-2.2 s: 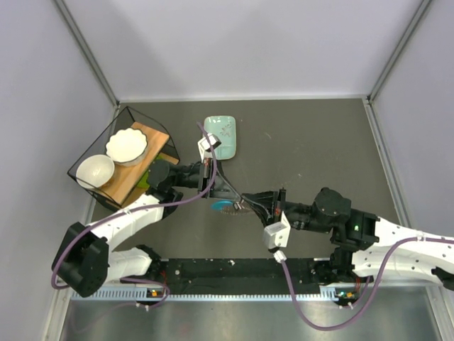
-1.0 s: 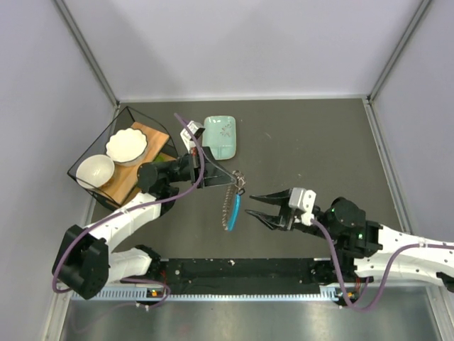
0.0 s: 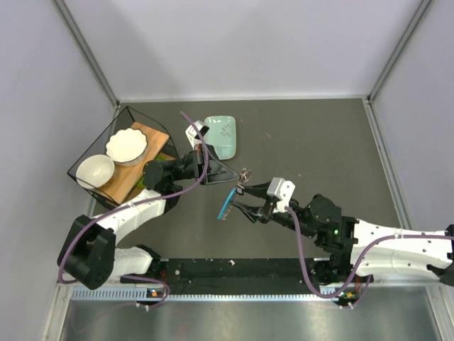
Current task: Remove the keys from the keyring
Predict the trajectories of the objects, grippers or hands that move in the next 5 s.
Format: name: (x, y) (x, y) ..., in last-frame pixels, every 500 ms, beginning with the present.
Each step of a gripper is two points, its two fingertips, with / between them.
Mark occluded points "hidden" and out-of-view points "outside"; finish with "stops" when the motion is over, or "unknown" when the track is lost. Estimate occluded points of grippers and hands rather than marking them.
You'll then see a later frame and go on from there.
large keyring with blue handle: (233, 195) (232, 193) (229, 198) (227, 199) (226, 192) (224, 197) (223, 201) (227, 195) (223, 191) (220, 189) (219, 188)
small black-headed key: (240, 190) (236, 189) (234, 190) (233, 190) (233, 190) (235, 188) (235, 188) (231, 190) (226, 188) (223, 186) (223, 184)
robot's left gripper: (240, 175)/(240, 175) (237, 177)/(237, 177) (232, 178)/(232, 178) (230, 176)/(230, 176) (228, 176)/(228, 176) (225, 177)/(225, 177) (224, 179)/(224, 179) (226, 176)/(226, 176) (224, 173)/(224, 173) (221, 171)/(221, 171) (221, 169)/(221, 169)
robot's right gripper: (231, 199)/(237, 188) (234, 189)/(234, 189) (231, 192)/(231, 192) (228, 192)/(228, 192) (230, 190)/(230, 190) (233, 189)/(233, 189) (233, 189)/(233, 189) (229, 193)/(229, 193) (225, 191)/(225, 191) (221, 188)/(221, 188) (220, 187)/(220, 187)

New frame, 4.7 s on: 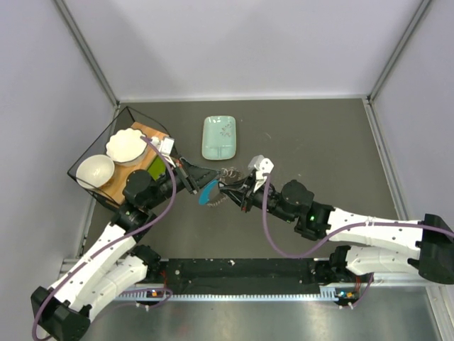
large keyring with blue handle: (219, 188) (219, 188) (216, 192) (215, 194) (218, 194) (220, 195) (224, 203) (230, 207) (236, 205) (235, 205) (232, 208)
small black-headed key: (222, 185) (223, 184) (225, 185) (226, 185) (228, 185) (230, 186) (234, 189) (238, 191) (239, 190) (240, 192) (239, 194)
robot's left gripper: (221, 170)/(221, 170) (219, 169)/(219, 169) (217, 172)/(217, 172) (215, 174)/(215, 174) (216, 174)/(216, 174) (218, 178)/(218, 178) (224, 184)/(224, 184) (230, 193)/(230, 193) (232, 183)/(232, 186) (214, 170)/(219, 175) (214, 182)/(218, 188)
robot's right gripper: (220, 187)/(220, 187) (220, 187)/(220, 187) (222, 188)/(222, 188) (225, 187)/(225, 187) (227, 186)/(227, 186) (229, 186)/(229, 186) (231, 191)/(231, 191) (239, 192)/(239, 192) stops

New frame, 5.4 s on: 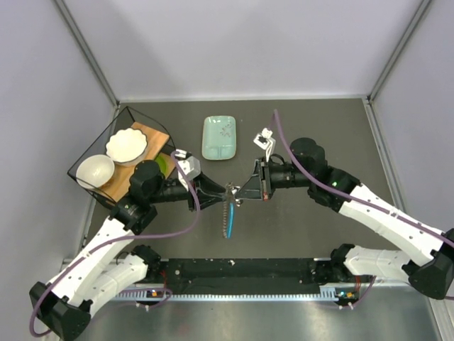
small black-headed key: (238, 197) (238, 198) (238, 199) (238, 200) (238, 200) (237, 200) (226, 180) hidden hidden hidden hidden
robot's left gripper: (226, 190)/(227, 198) (231, 193)/(231, 201) (232, 193)/(232, 201) (232, 193)/(232, 201) (232, 192)/(233, 197) (233, 196)/(233, 196) (233, 191)/(233, 191) (234, 195)/(234, 195) stops
robot's right gripper: (234, 195)/(234, 195) (235, 196)/(235, 196) (234, 198)/(234, 198) (233, 197)/(233, 197) (233, 198)/(233, 198) (232, 198)/(233, 198) (222, 192)/(224, 190) (214, 175)/(215, 171) (243, 179)/(245, 173) (243, 197)/(244, 190) (239, 198)/(239, 192)

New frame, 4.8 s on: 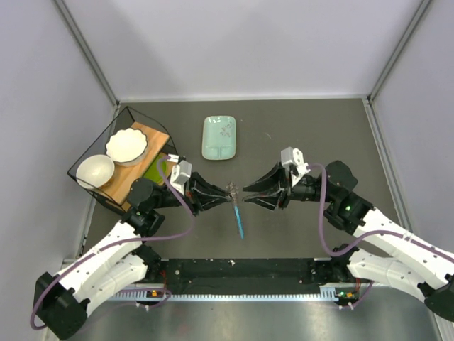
large keyring with blue handle: (236, 210) (234, 212) (237, 212) (238, 212) (238, 208) (236, 215) (236, 219) (234, 218) (235, 215) (239, 210) (238, 205)
small black-headed key: hidden hidden hidden hidden (223, 185) (230, 203) (230, 205) (229, 206) (230, 202) (230, 197) (231, 196)
robot's left gripper: (233, 198)/(233, 198) (233, 199)/(233, 199) (233, 199)/(233, 199) (233, 199)/(233, 199) (233, 195)/(233, 197) (218, 185)/(222, 198) (226, 194)/(227, 214) (231, 193)/(231, 213) (232, 199)/(232, 203) (228, 194)/(229, 199) (232, 197)/(233, 202)
robot's right gripper: (243, 197)/(243, 190) (235, 201)/(235, 196) (234, 198)/(234, 195) (233, 198)/(233, 195) (233, 193)/(233, 193) (235, 199)/(235, 199) (236, 204)/(236, 204) (235, 203)/(235, 203) (234, 199)/(234, 199) (239, 190)/(239, 190) (234, 185)/(234, 185)

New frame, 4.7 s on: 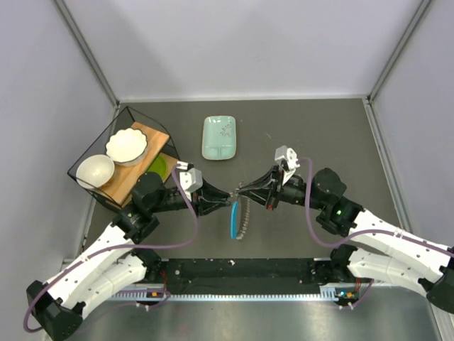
large keyring with blue handle: (240, 212) (237, 200) (237, 205) (238, 210) (238, 211) (237, 212) (235, 213) (231, 215) (227, 217) stops
small black-headed key: (231, 198) (231, 194) (232, 199) (234, 205) (233, 207) (233, 207) (231, 208) (227, 210) (223, 212) stops
robot's left gripper: (230, 197)/(230, 201) (228, 192)/(231, 201) (223, 178)/(226, 188) (233, 188)/(234, 196) (234, 190)/(235, 197) (235, 194)/(235, 197) (233, 198)/(233, 198) (226, 199)/(226, 199) (224, 203)/(224, 203) stops
robot's right gripper: (238, 189)/(238, 189) (234, 182)/(234, 182) (237, 189)/(237, 189) (238, 192)/(238, 192) (238, 194)/(238, 194) (237, 194)/(237, 194) (237, 195)/(237, 190) (234, 189)/(235, 179) (229, 201)/(229, 195) (229, 201)/(229, 195) (225, 204)/(225, 200)

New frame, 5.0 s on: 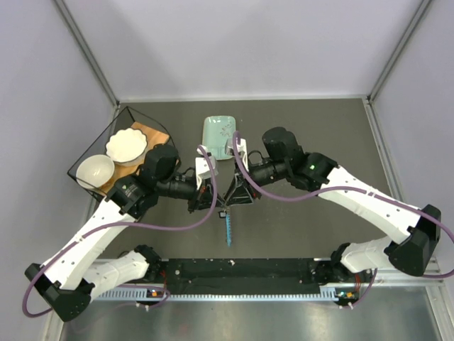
large keyring with blue handle: (228, 220) (228, 220) (228, 221) (228, 220) (228, 219) (227, 217) (230, 202) (239, 198) (235, 187) (233, 182) (231, 176)
small black-headed key: (222, 214) (222, 214) (222, 215) (223, 215) (223, 214) (223, 210) (225, 190) (231, 185) (229, 179) (227, 175) (225, 171)
robot's left gripper: (225, 205)/(225, 205) (225, 205)/(225, 205) (225, 206)/(225, 206) (225, 206)/(225, 206) (225, 205)/(225, 205) (220, 193)/(222, 200) (211, 173)/(216, 187) (217, 173)/(220, 186) (224, 170)/(226, 186) (223, 166)/(227, 181) (223, 162)/(227, 175)
robot's right gripper: (225, 204)/(225, 200) (224, 204)/(224, 201) (225, 205)/(225, 202) (225, 205)/(225, 202) (225, 204)/(225, 204) (225, 202)/(225, 202) (229, 182)/(229, 182) (236, 172)/(236, 172) (236, 167)/(236, 167) (233, 159)/(233, 159) (231, 157)/(231, 157)

